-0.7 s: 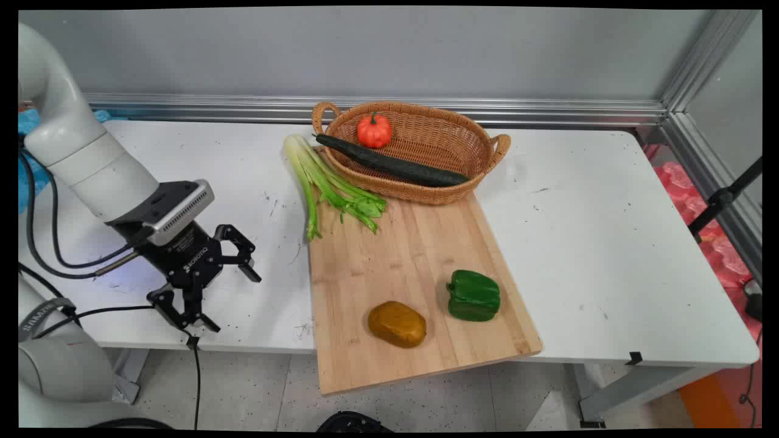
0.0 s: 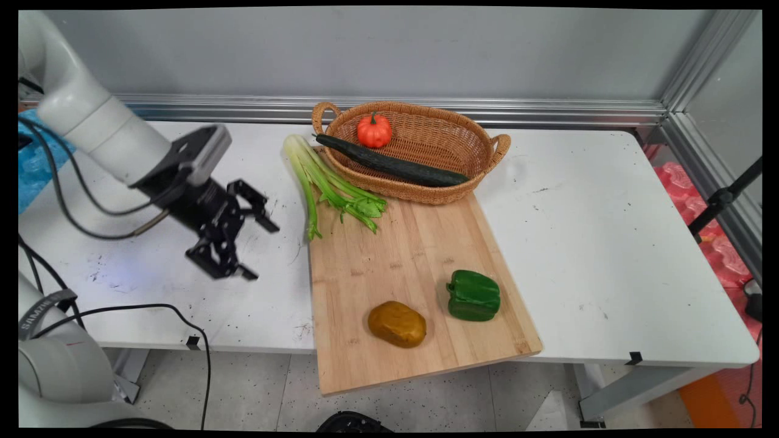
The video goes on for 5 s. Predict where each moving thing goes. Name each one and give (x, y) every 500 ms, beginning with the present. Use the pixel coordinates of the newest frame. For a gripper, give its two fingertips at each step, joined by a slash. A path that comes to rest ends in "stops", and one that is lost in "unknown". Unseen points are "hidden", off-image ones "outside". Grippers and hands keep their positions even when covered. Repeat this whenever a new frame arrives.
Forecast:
dark green cucumber: (393, 165) (393, 165) (393, 165) (393, 165) (393, 165) (393, 165) (393, 165) (394, 164) (395, 160) (394, 145) (387, 129)
black robot gripper: (276, 230)/(254, 277) (298, 179)/(287, 222) (319, 129)/(319, 167) (346, 117)/(344, 154) (370, 124)/(366, 158) (393, 130)/(387, 162) (406, 142)/(396, 170) (407, 150)/(398, 173) (407, 154)/(402, 171) (406, 140)/(402, 157) (399, 123)/(396, 141)

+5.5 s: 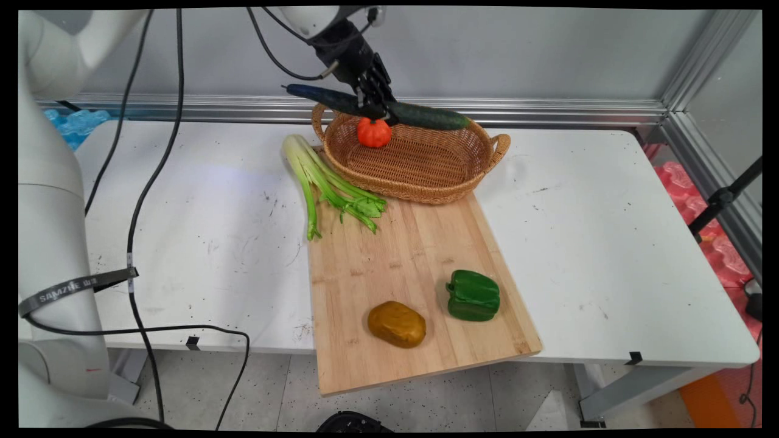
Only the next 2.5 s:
dark green cucumber: (379, 108) (378, 117) (378, 126) (380, 145) (386, 185) (392, 218)
black robot gripper: (394, 105)/(392, 122) (395, 112)/(394, 130) (396, 119)/(396, 138) (399, 138)/(400, 157) (405, 178)/(406, 198) (410, 211)/(411, 230)

